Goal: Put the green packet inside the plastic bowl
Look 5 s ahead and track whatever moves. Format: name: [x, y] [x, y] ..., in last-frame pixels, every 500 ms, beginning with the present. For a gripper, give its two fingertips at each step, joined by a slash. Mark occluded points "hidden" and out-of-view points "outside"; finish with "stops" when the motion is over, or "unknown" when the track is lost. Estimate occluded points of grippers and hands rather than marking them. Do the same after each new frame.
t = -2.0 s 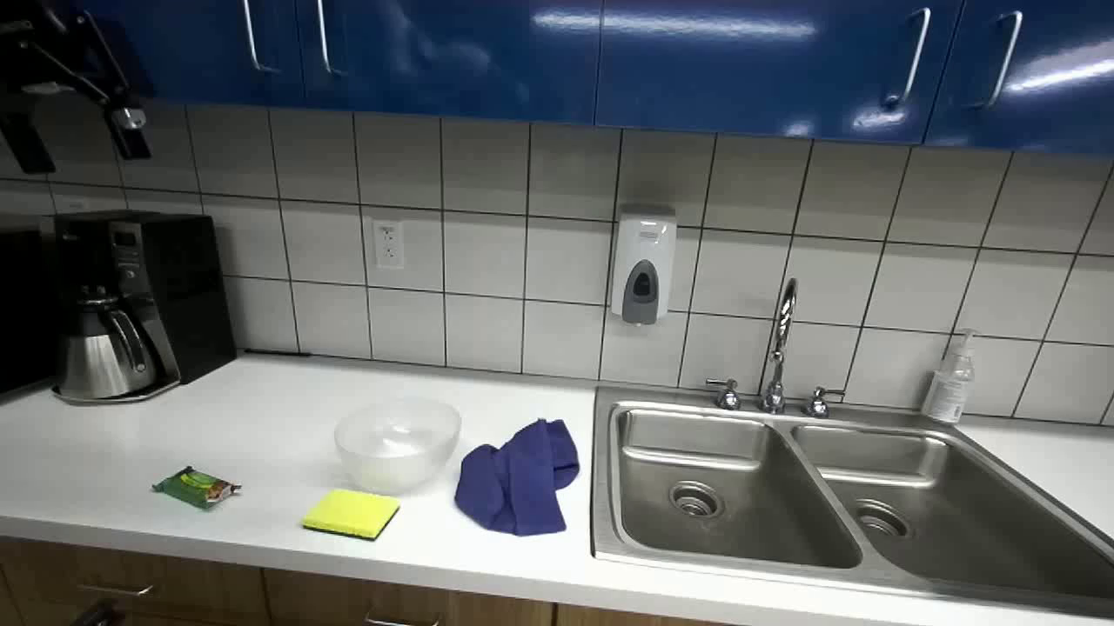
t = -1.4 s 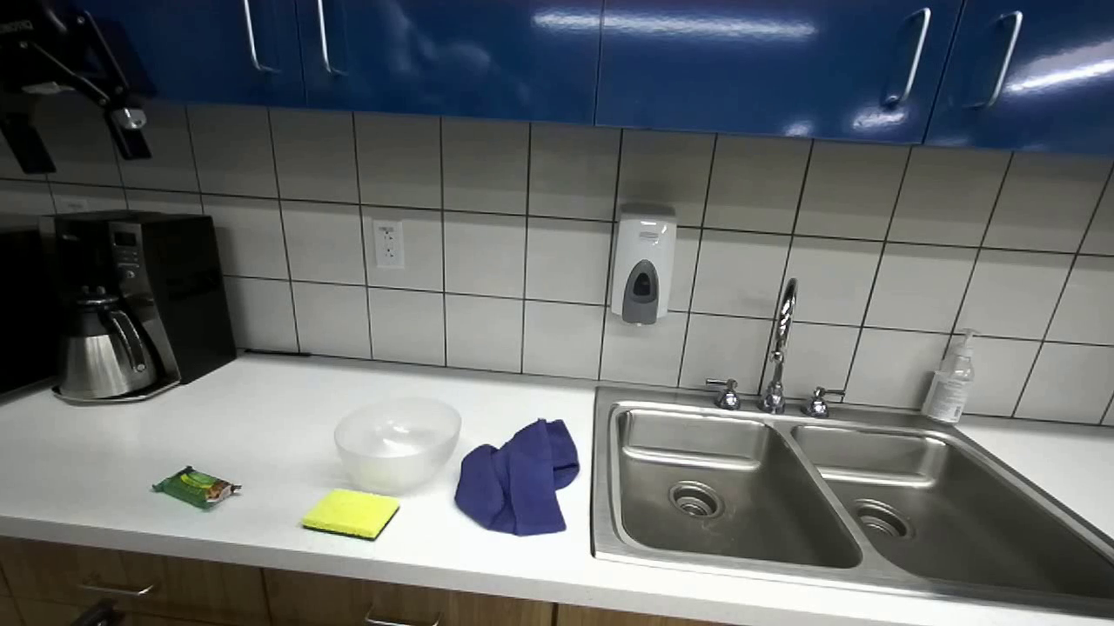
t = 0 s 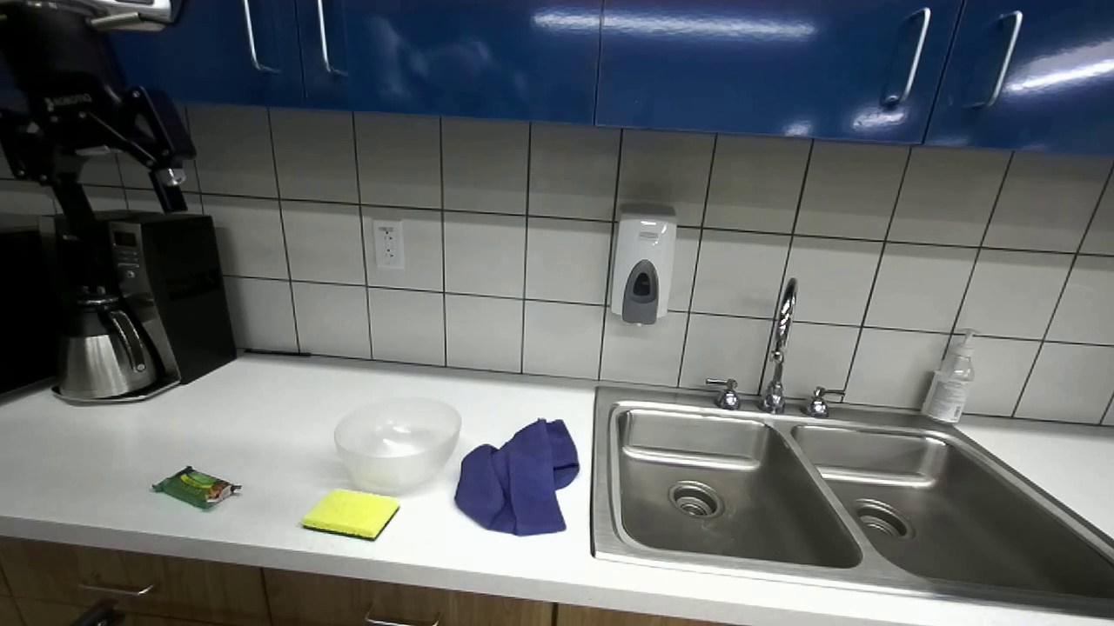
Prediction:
gripper: [180, 211]/[92, 224] [207, 257]/[122, 271] [216, 301]/[131, 317] [215, 342]/[128, 360] [207, 381]/[120, 403] [209, 420]/[122, 445] [203, 445]/[117, 474] [186, 473]/[98, 506] [186, 483]/[100, 516] [190, 482]/[104, 516] [216, 468]/[140, 501]

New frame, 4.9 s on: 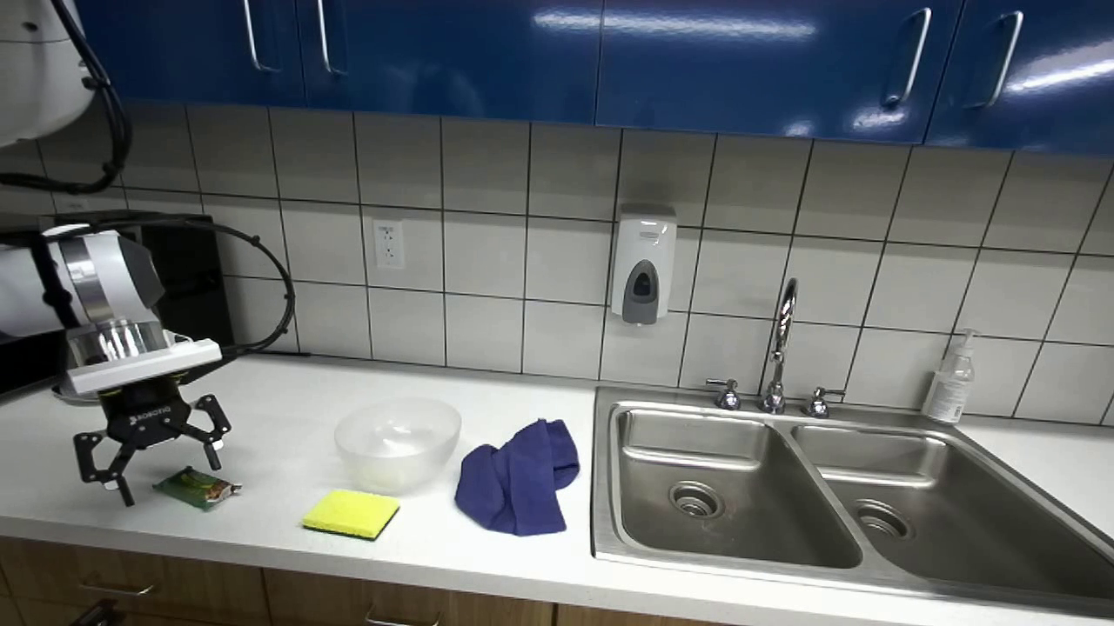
green snack packet: [197, 489] [197, 489] [197, 489] [198, 489] [201, 489] [206, 481] [208, 451] [223, 417] [291, 391] [356, 389] [388, 407]
gripper: [213, 470]/[136, 503] [223, 468]/[151, 500] [224, 472]/[157, 504] [226, 475]/[162, 506] [222, 482]/[176, 504] [219, 484]/[191, 497] [225, 452]/[198, 465] [237, 420]/[207, 431] [308, 394]/[280, 402] [379, 392]/[353, 398] [405, 412]/[381, 416]

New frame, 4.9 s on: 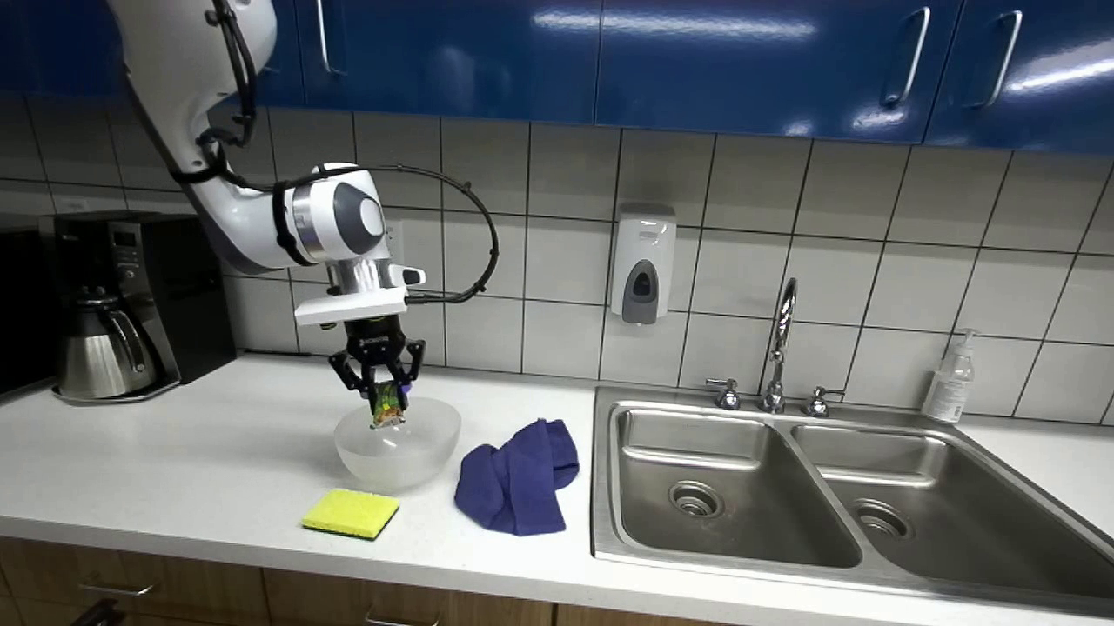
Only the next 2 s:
green snack packet: [386, 403] [396, 428] [409, 452] stops
gripper: [404, 408]/[379, 413] [414, 434]/[390, 436] [421, 432]/[377, 434] [397, 414]/[343, 414] [346, 427]/[287, 425]

